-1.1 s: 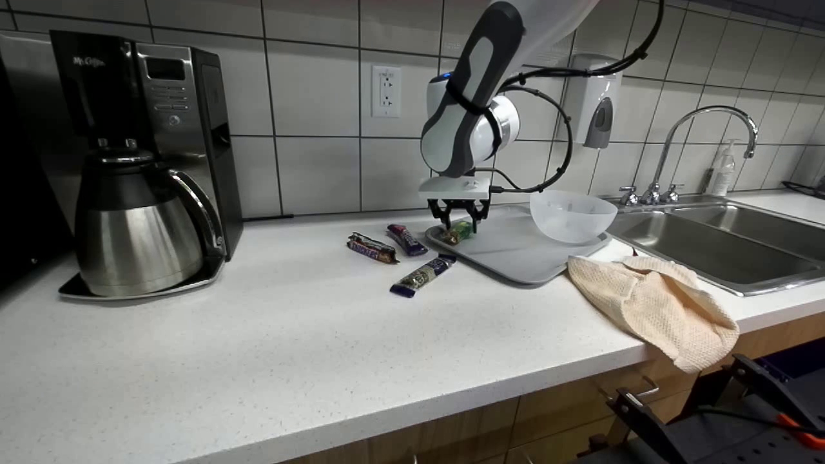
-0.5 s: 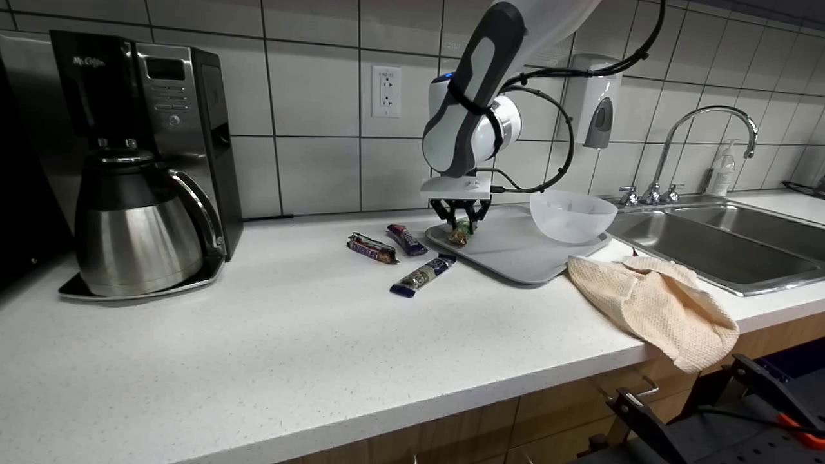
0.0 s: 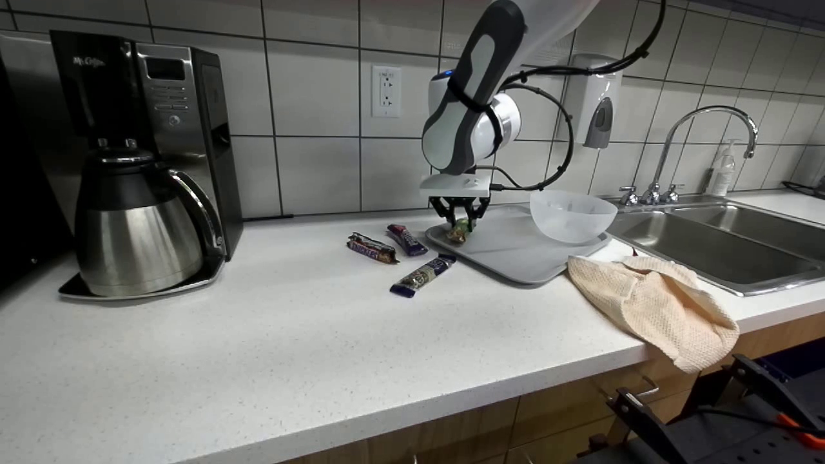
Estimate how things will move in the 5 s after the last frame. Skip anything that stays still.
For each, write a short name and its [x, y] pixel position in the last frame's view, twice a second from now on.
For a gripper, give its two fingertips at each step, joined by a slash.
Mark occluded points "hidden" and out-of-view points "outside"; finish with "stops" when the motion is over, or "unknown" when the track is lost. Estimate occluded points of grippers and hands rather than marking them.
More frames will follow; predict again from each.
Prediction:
green snack bar: [460, 231] [458, 223] [450, 214] [448, 212] [446, 215] [445, 219] [445, 223] [446, 227] [444, 232] [442, 238] [443, 248]
gripper: [470, 229]/[455, 230] [468, 222]/[453, 222] [461, 213]/[446, 213] [457, 211]/[442, 210] [457, 214]/[441, 213] [455, 219]/[439, 218] [455, 223]/[438, 223] [456, 225]/[439, 226] [453, 227]/[435, 227] [452, 235]/[433, 235] [455, 246]/[436, 247]

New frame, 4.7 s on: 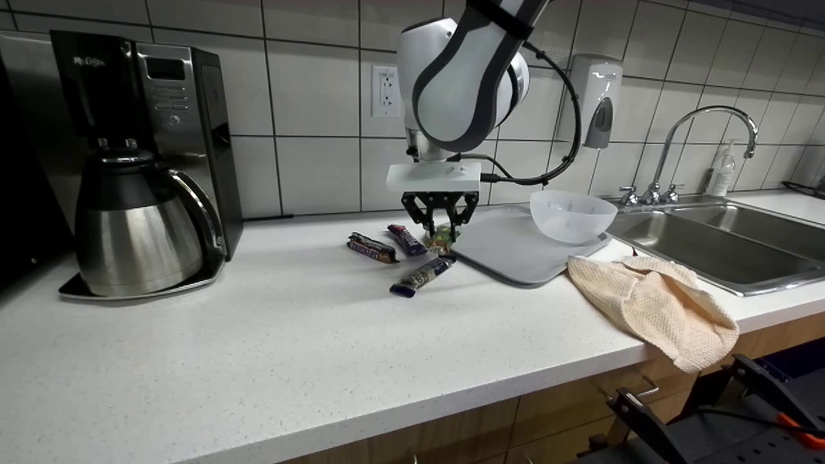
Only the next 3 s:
green snack bar: [441, 240] [444, 253] [450, 263] [454, 272] [459, 280] [462, 285] [462, 289]
gripper: [452, 239]/[434, 239] [456, 250]/[437, 251] [462, 262]/[443, 263] [466, 270]/[447, 272] [472, 278]/[452, 280] [479, 281]/[450, 284] [488, 271]/[439, 275]

